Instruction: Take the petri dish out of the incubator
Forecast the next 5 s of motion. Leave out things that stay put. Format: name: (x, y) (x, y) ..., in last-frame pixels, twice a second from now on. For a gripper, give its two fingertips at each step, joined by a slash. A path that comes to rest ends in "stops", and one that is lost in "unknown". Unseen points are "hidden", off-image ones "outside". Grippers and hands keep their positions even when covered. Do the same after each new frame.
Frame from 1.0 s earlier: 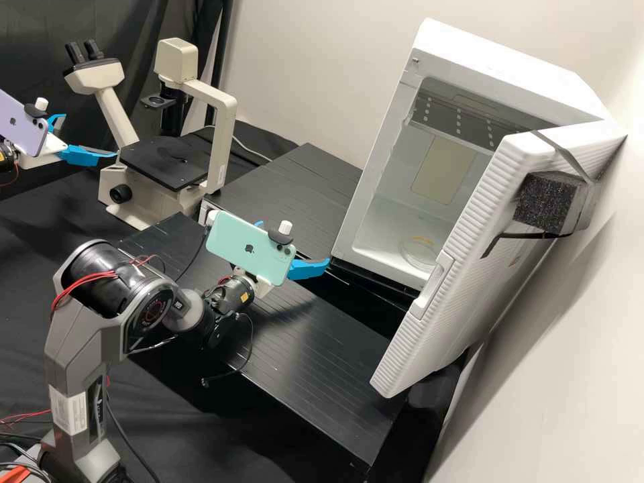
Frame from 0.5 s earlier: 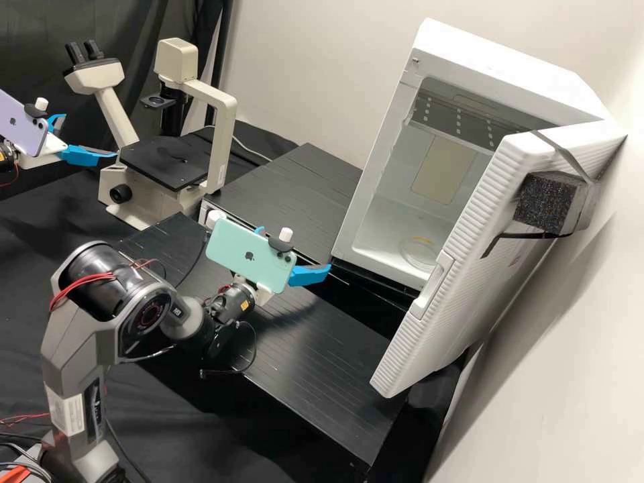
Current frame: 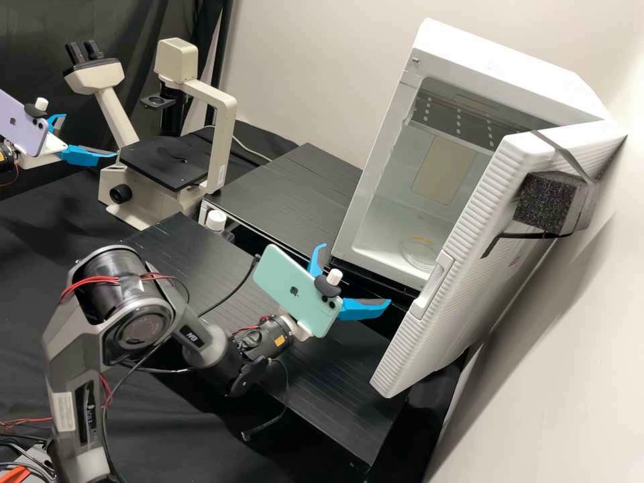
clear petri dish: (421, 253) (421, 253) (421, 253) (421, 253) (421, 253) (421, 253) (422, 252) (424, 250) (423, 243) stops
robot's right gripper: (387, 304)/(326, 250) (436, 293)/(376, 243) (454, 288)/(397, 241) (463, 284)/(406, 239) (457, 281)/(401, 234) (467, 278)/(406, 238) (466, 279)/(407, 237) (463, 275)/(404, 234) (448, 260)/(408, 234) (444, 259)/(404, 233) (443, 259)/(403, 234)

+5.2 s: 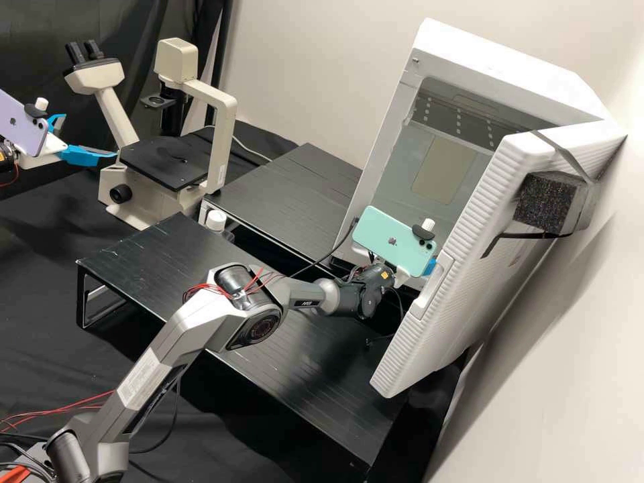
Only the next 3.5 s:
clear petri dish: (421, 239) (414, 248) (386, 258) (324, 273) (262, 288) (245, 296) stops
robot's right gripper: (443, 259)/(403, 233) (438, 259)/(399, 231) (415, 260)/(372, 227) (319, 264)/(270, 237) (284, 297)/(235, 271) (274, 307)/(224, 283) (284, 316)/(209, 282) (282, 312)/(206, 278)

